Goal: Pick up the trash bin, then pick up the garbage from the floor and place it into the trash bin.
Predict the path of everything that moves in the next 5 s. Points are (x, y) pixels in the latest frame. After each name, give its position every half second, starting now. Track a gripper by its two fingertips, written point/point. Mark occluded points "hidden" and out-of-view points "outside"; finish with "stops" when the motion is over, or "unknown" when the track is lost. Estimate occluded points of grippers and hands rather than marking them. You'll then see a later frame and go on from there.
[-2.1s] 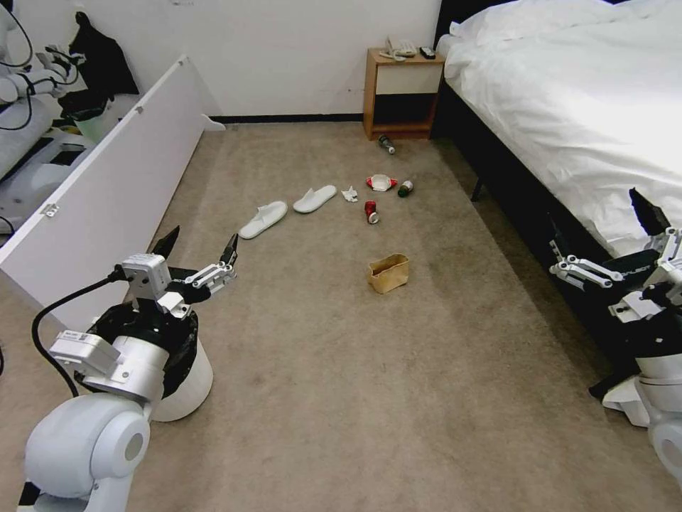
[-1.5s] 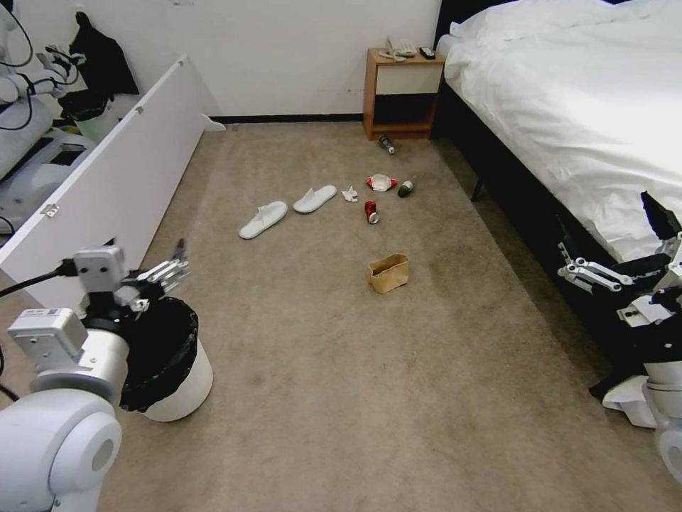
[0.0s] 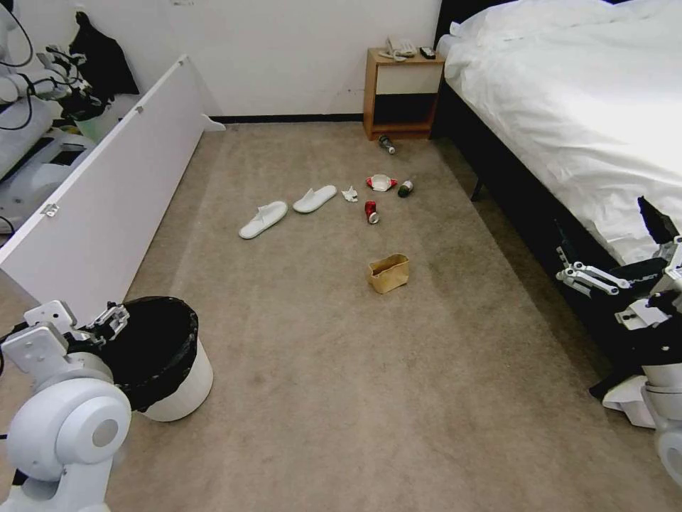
robot's left gripper: (45, 335)/(112, 304) (38, 351)/(102, 316) (54, 361)/(111, 326) (68, 362)/(120, 328) (65, 366)/(115, 331) (60, 368)/(110, 334) (60, 371)/(110, 336) (70, 377)/(115, 343) (77, 378)/(112, 351) (93, 368)/(103, 361) (103, 362)/(106, 360)
robot's right gripper: (642, 203)/(560, 226) (643, 204)/(561, 227) (644, 206)/(562, 227) (645, 206)/(564, 227) (643, 207)/(563, 227) (644, 207)/(563, 227) (646, 206)/(565, 226) (646, 204)/(565, 225) (649, 204)/(567, 224) (653, 199)/(570, 220) (655, 197)/(572, 218)

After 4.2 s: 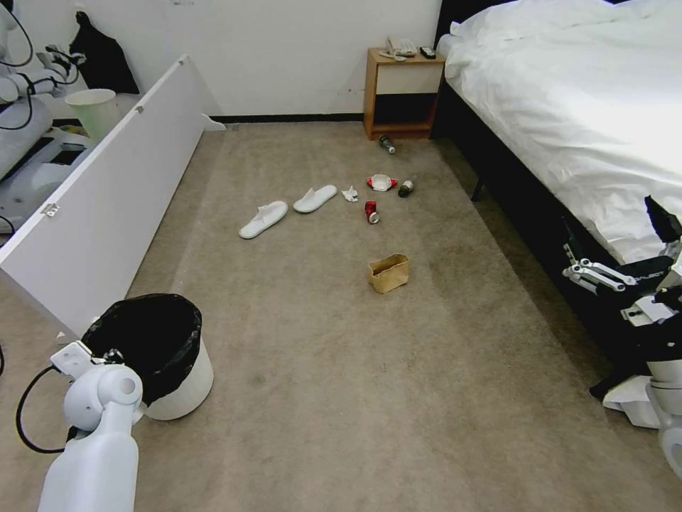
white trash bin with black liner: (150, 355) (154, 351) (165, 342) (180, 303) (201, 270) (226, 264) (237, 272) (247, 279) stops
brown paper bag: (389, 273) (389, 273) (389, 273) (389, 273) (389, 273) (389, 273) (389, 273) (389, 274) (390, 277) (392, 283) (395, 291)
robot's left gripper: (83, 375)/(108, 356) (100, 364)/(102, 361) (112, 356)/(114, 354) (118, 308)/(120, 307) (140, 270)/(142, 269) (168, 267)/(170, 266) (179, 273)/(181, 272) (189, 278)/(191, 277) stops
robot's right gripper: (649, 202)/(567, 223) (654, 198)/(571, 219) (654, 197)/(572, 218) (660, 194)/(576, 215) (657, 195)/(574, 216) (662, 212)/(582, 221) outside/(607, 227) outside/(605, 228) outside/(606, 227) stops

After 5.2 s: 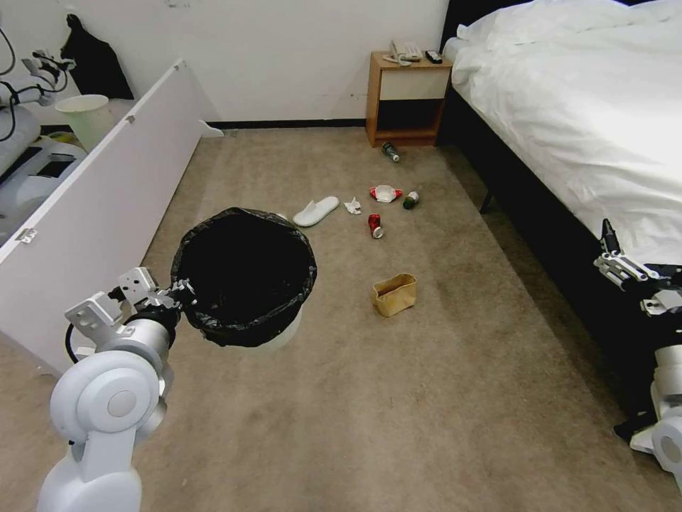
brown paper bag: (395, 294) (397, 304) (400, 315) (403, 332) (408, 352) (412, 373) (416, 396) (422, 426) (427, 448) (430, 462) (430, 465)
robot's right gripper: outside/(609, 223) outside/(609, 221) outside/(609, 221) outside/(608, 220) outside/(608, 220) outside/(610, 218) outside/(612, 218) outside/(614, 217) outside/(615, 215) outside/(612, 215) (673, 213)/(591, 219)

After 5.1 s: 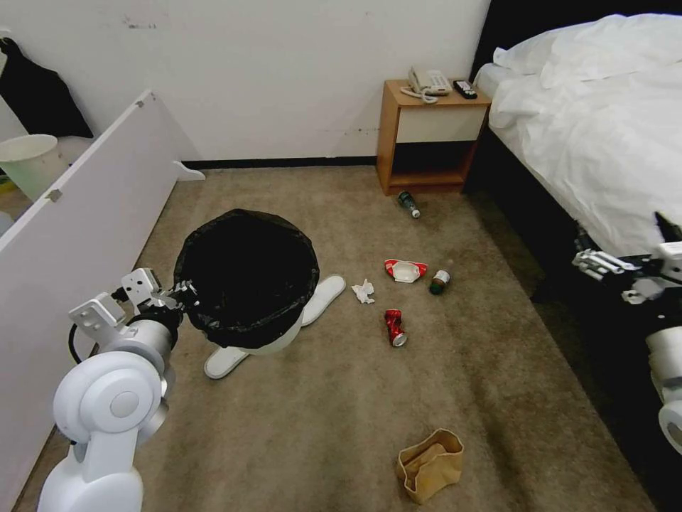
white trash bin with black liner: (247, 282) (246, 284) (255, 287) (260, 292) (266, 297) (268, 300) (269, 303) (269, 306) (268, 308) stops
robot's left gripper: (188, 279)/(191, 278) (188, 281)/(190, 280) (197, 284)/(199, 283) (207, 288)/(209, 287) (207, 295)/(209, 294) (211, 299)/(213, 298) (212, 301)/(214, 300) (214, 303)/(216, 302) (210, 306)/(212, 305) stops
robot's right gripper: (652, 216)/(575, 225) (547, 230)/(498, 259) (503, 292)/(484, 336) (508, 375)/(509, 425) (516, 405)/(517, 453) (526, 414)/(515, 458) (515, 407)/(507, 453) (473, 405)/(468, 452) (437, 400)/(433, 446) (420, 409)/(416, 455) (425, 419)/(421, 464)

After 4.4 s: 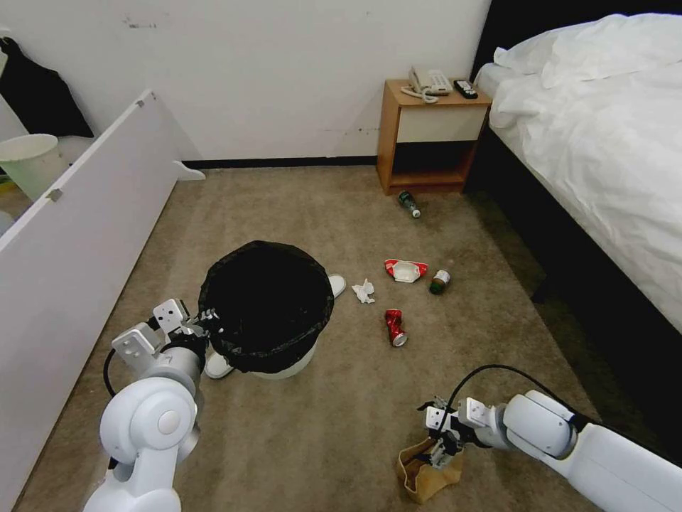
white trash bin with black liner: (266, 309) (266, 311) (266, 313) (266, 314) (266, 316) (267, 317) (268, 319) (267, 318) (275, 311) (294, 321) (318, 339)
brown paper bag: (430, 465) (430, 465) (430, 465) (430, 465) (430, 466) (429, 466) (426, 463) (424, 453) (468, 394) (489, 343) (486, 305)
robot's left gripper: (210, 307)/(212, 306) (211, 308)/(213, 307) (211, 312)/(213, 311) (211, 312)/(213, 311) (210, 315)/(212, 314) (211, 318)/(213, 317) (212, 318)/(214, 317) (212, 317)/(214, 315) (218, 307)/(220, 306) (227, 306)/(229, 305) (255, 314)/(257, 314)
robot's right gripper: (422, 408)/(418, 454) (422, 418)/(418, 464) (430, 417)/(425, 461) (423, 419)/(418, 462) (419, 422)/(414, 464) (415, 431)/(413, 457) (416, 441)/(415, 444) (415, 436)/(415, 436) (465, 364)/(465, 364) (491, 315)/(491, 316) (493, 257)/(493, 257)

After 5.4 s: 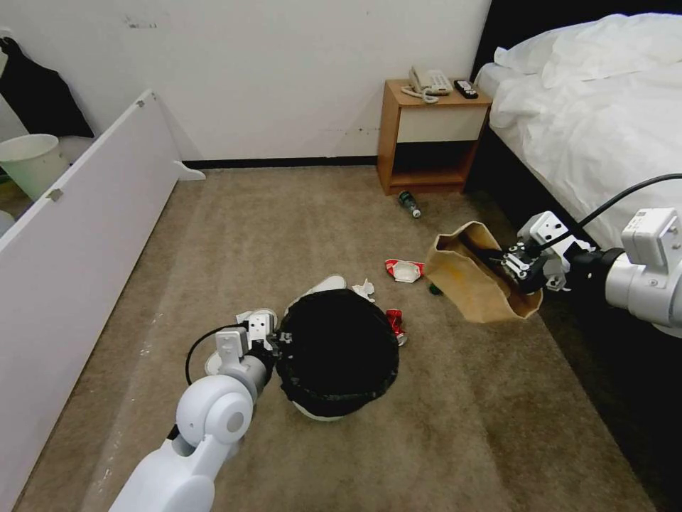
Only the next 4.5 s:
white trash bin with black liner: (337, 354) (369, 363) (401, 358) (403, 357) (405, 355) (407, 353) (392, 335) (364, 311) (327, 288) (310, 278)
brown paper bag: (483, 274) (457, 281) (448, 294) (429, 319) (411, 343) (392, 368) (379, 351) (352, 327) (318, 305) (303, 295)
robot's left gripper: (288, 329)/(290, 329) (316, 335)/(318, 335) (345, 331)/(347, 331) (358, 330)/(360, 330) (354, 330)/(356, 330) (350, 327)/(352, 326) (349, 326)/(351, 325) (304, 292)/(306, 291) (272, 273)/(274, 272) (251, 263)/(253, 262)
robot's right gripper: (480, 250)/(480, 250) (455, 254)/(455, 254) (446, 268)/(445, 268) (443, 276)/(443, 276) (442, 284)/(442, 284) (449, 292)/(433, 316) (462, 271)/(430, 316) (509, 185)/(462, 230) (541, 181)/(486, 214) (529, 209)/(476, 234)

